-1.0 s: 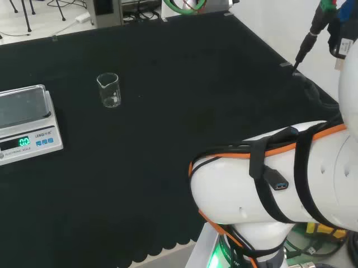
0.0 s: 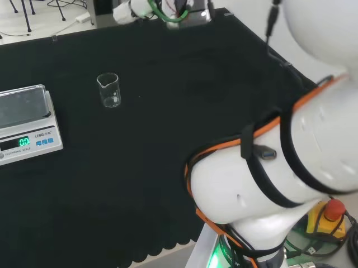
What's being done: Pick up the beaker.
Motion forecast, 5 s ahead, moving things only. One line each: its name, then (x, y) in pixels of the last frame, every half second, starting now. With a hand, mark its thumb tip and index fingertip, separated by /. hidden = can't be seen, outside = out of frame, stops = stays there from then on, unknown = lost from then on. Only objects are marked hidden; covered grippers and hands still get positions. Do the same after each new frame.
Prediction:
clear glass beaker: (110, 90) (110, 90) (110, 90) (110, 90) (110, 90) (110, 90) (110, 90) (101, 87) (98, 86) (96, 85) (95, 86)
five-fingered robot hand: (116, 17)/(132, 1) (108, 37)/(123, 14) (100, 57)/(114, 26) (92, 73)/(105, 41) (88, 83)/(100, 53) (91, 94)/(103, 66) (106, 102)/(112, 73) (101, 90)/(110, 68) (92, 88)/(108, 61) (85, 88)/(103, 62) (89, 95)/(103, 68)

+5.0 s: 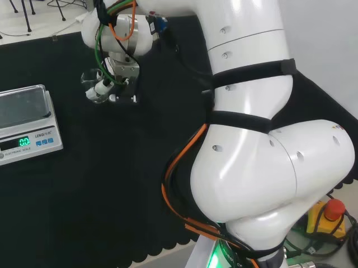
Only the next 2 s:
clear glass beaker: (95, 86) (93, 80) (85, 71) (75, 73) (64, 72)
five-fingered robot hand: (89, 95)/(103, 68) (88, 89)/(101, 66) (79, 81)/(92, 57) (70, 82)/(82, 57) (59, 82)/(70, 56)

